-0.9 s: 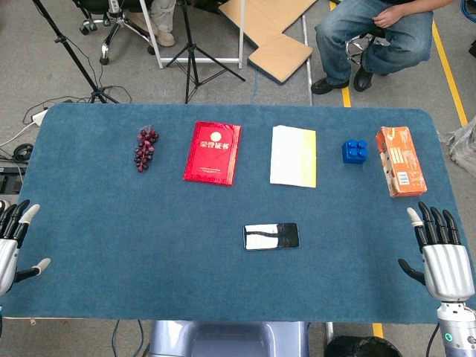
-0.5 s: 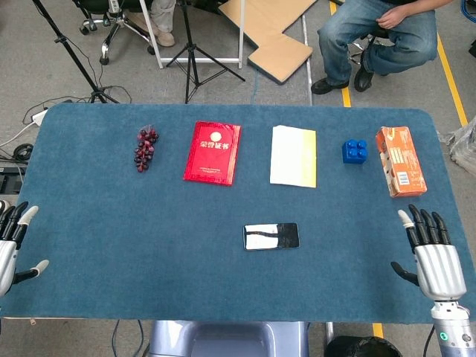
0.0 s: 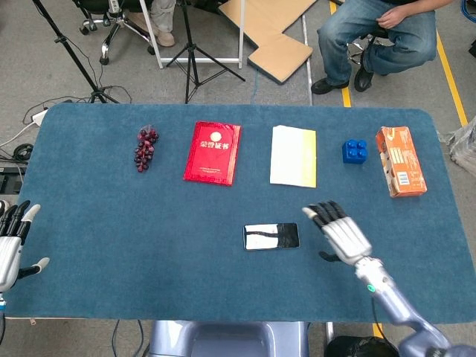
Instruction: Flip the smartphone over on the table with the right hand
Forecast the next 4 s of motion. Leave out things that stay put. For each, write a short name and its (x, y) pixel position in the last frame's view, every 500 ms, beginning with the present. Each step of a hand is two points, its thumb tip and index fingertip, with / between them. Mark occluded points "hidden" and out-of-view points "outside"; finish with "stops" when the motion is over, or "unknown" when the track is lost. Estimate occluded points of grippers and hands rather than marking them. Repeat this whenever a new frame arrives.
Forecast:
light blue smartphone: (271, 237) (271, 237) (271, 236) (272, 232) (272, 233) (272, 248) (279, 245) (287, 223) (287, 224)
right robot hand: (320, 254)/(303, 209) (287, 253)/(267, 217) (270, 252)/(246, 222) (274, 249)/(251, 221) (276, 249)/(253, 222) (273, 262)/(255, 236) (280, 253)/(267, 231) (293, 220)/(282, 202) (297, 203)/(286, 181)

